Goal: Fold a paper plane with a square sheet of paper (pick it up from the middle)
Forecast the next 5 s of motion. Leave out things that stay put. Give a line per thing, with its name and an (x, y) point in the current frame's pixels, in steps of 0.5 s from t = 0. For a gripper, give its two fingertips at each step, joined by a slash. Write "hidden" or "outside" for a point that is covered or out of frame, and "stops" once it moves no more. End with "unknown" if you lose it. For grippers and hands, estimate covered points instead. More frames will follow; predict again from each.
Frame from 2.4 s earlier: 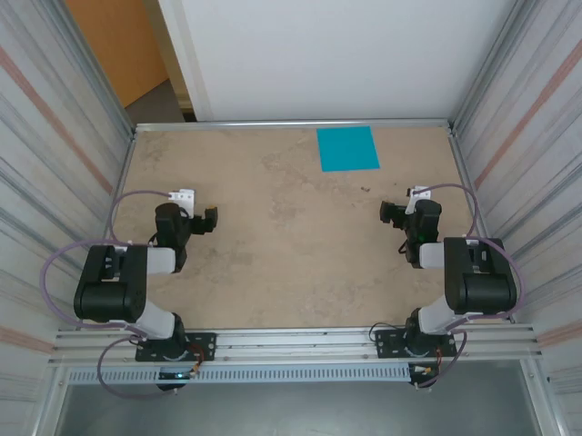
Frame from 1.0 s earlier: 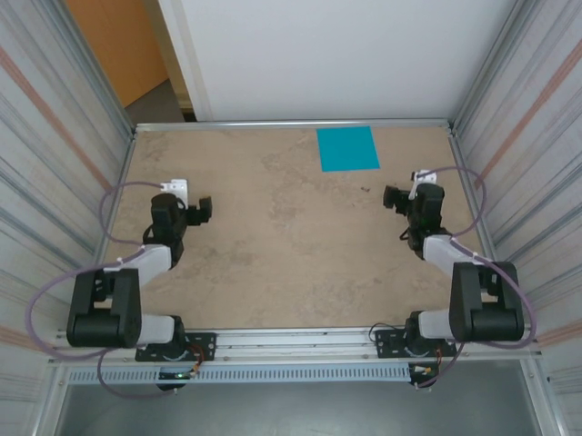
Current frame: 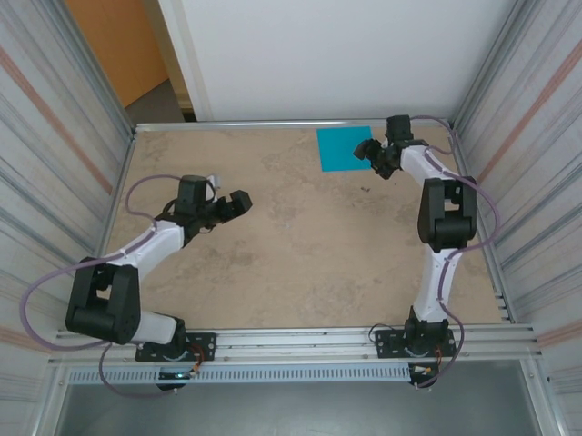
teal square paper sheet: (347, 148) (348, 149) (348, 151) (320, 189) (303, 217) (296, 226) (296, 226) (299, 239) stops
robot's left gripper: (227, 213)/(249, 202) (236, 214)/(256, 204) (239, 214)/(258, 205) (240, 214)/(259, 204) (242, 215)/(259, 206) (264, 229)/(275, 223) (271, 231)/(281, 226) (277, 234)/(286, 230) (279, 239)/(283, 237) (279, 243)/(282, 241) (279, 243)/(282, 242)
robot's right gripper: (357, 156)/(373, 169) (351, 150)/(365, 162) (352, 157)/(366, 168) (332, 195)/(350, 203) (304, 221)/(321, 229) (305, 195)/(316, 198) (304, 198)/(316, 202) (320, 217)/(330, 224) (323, 220)/(331, 223) (319, 236)/(324, 238) (320, 239)/(325, 241)

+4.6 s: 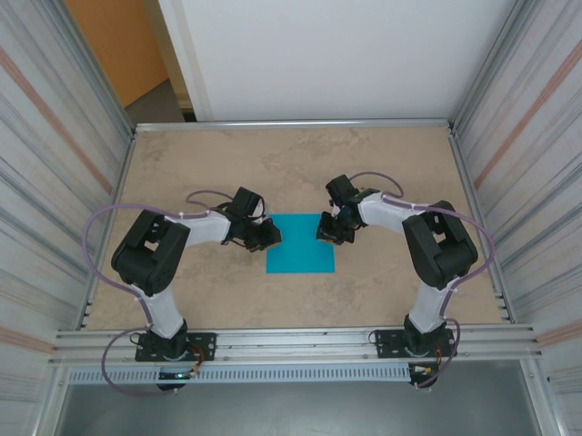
teal square paper sheet: (300, 243) (300, 240) (298, 234) (295, 233) (290, 232) (288, 234) (289, 236) (289, 238) (287, 206) (290, 199) (287, 196)
robot's left gripper: (279, 243)/(281, 242) (280, 242)/(283, 241) (283, 238)/(289, 234) (283, 236)/(295, 229) (280, 237)/(295, 229) (277, 238)/(293, 230) (278, 239)/(291, 232) (280, 239)/(286, 237) (280, 206)/(283, 204) (281, 202)/(283, 198) (277, 200)/(280, 197)
robot's right gripper: (320, 238)/(325, 240) (318, 238)/(323, 239) (310, 232)/(315, 234) (301, 232)/(306, 234) (298, 232)/(303, 234) (297, 232)/(302, 234) (295, 233)/(300, 235) (309, 224)/(319, 230) (304, 200)/(319, 210) (294, 193)/(303, 200) (299, 195)/(300, 197)

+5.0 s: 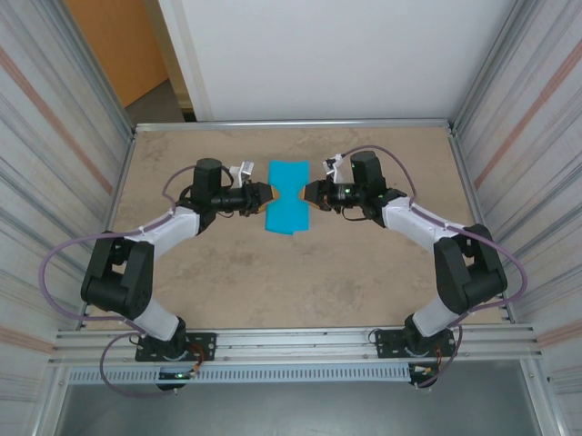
teal square paper sheet: (287, 196) (306, 198) (302, 209) (299, 220) (298, 227) stops
robot's left gripper: (277, 200)/(280, 197) (248, 210)/(263, 198) (240, 217)/(257, 204) (255, 232)/(271, 221) (271, 237)/(286, 231) (282, 233)/(295, 229) (283, 233)/(295, 231) (283, 235)/(292, 233) stops
robot's right gripper: (299, 195)/(300, 197) (320, 192)/(320, 193) (308, 186)/(308, 186) (291, 221)/(292, 222) (301, 221)/(301, 221) (305, 223)/(305, 223) (305, 224)/(306, 225) (321, 214)/(328, 219) (327, 214)/(335, 218) stops

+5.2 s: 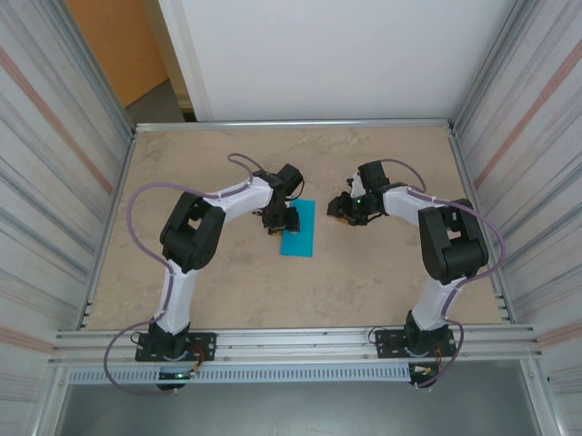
robot's left gripper: (282, 238)/(293, 237) (282, 238)/(293, 237) (282, 238)/(294, 237) (282, 238)/(294, 237) (282, 239)/(294, 237) (282, 233)/(295, 231) (286, 222)/(296, 219) (303, 224)/(308, 223) (301, 229)/(304, 228) (297, 229)/(299, 228) (275, 226)/(277, 225)
robot's right gripper: (328, 214)/(336, 218) (324, 216)/(332, 220) (316, 219)/(322, 222) (307, 220)/(311, 221) (307, 224)/(310, 225) stops

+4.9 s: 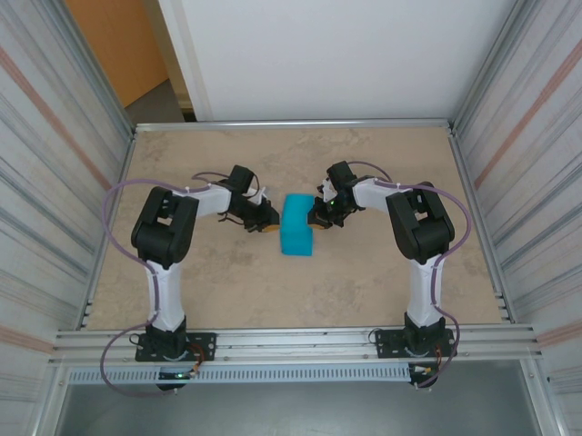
robot's left gripper: (278, 227)/(280, 226) (294, 221)/(297, 219) (287, 220)/(289, 219) (281, 211)/(283, 209) (296, 215)/(299, 214) (280, 210)/(283, 209) (292, 208)/(295, 207) (295, 208)/(298, 207) (281, 198)/(284, 197) (281, 196)/(284, 195) (294, 231)/(296, 230)

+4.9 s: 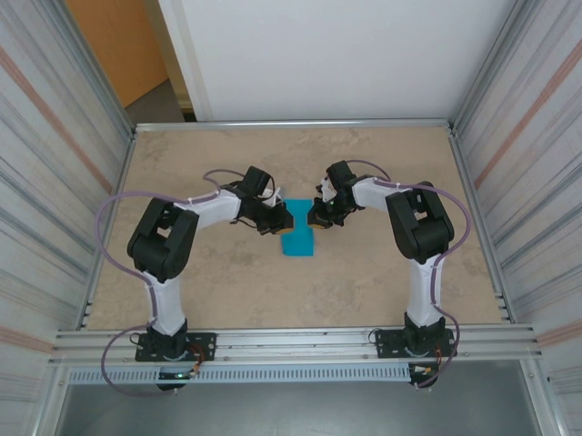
robot's left gripper: (293, 229)/(294, 228) (291, 236)/(292, 235) (273, 234)/(275, 233) (290, 241)/(292, 241) (272, 242)/(274, 242) (293, 248)/(294, 247) (281, 255)/(283, 254) (271, 246)/(278, 243) (275, 242)/(287, 238) (292, 212)/(299, 209) (290, 212)/(297, 209)
robot's right gripper: (310, 227)/(311, 227) (310, 227)/(311, 227) (310, 227)/(311, 227) (310, 227)/(311, 227) (310, 227)/(311, 227) (310, 227)/(311, 227) (310, 227)/(311, 227) (302, 225)/(310, 226) (315, 225)/(328, 229) (316, 227)/(326, 233) (316, 240)/(325, 245)

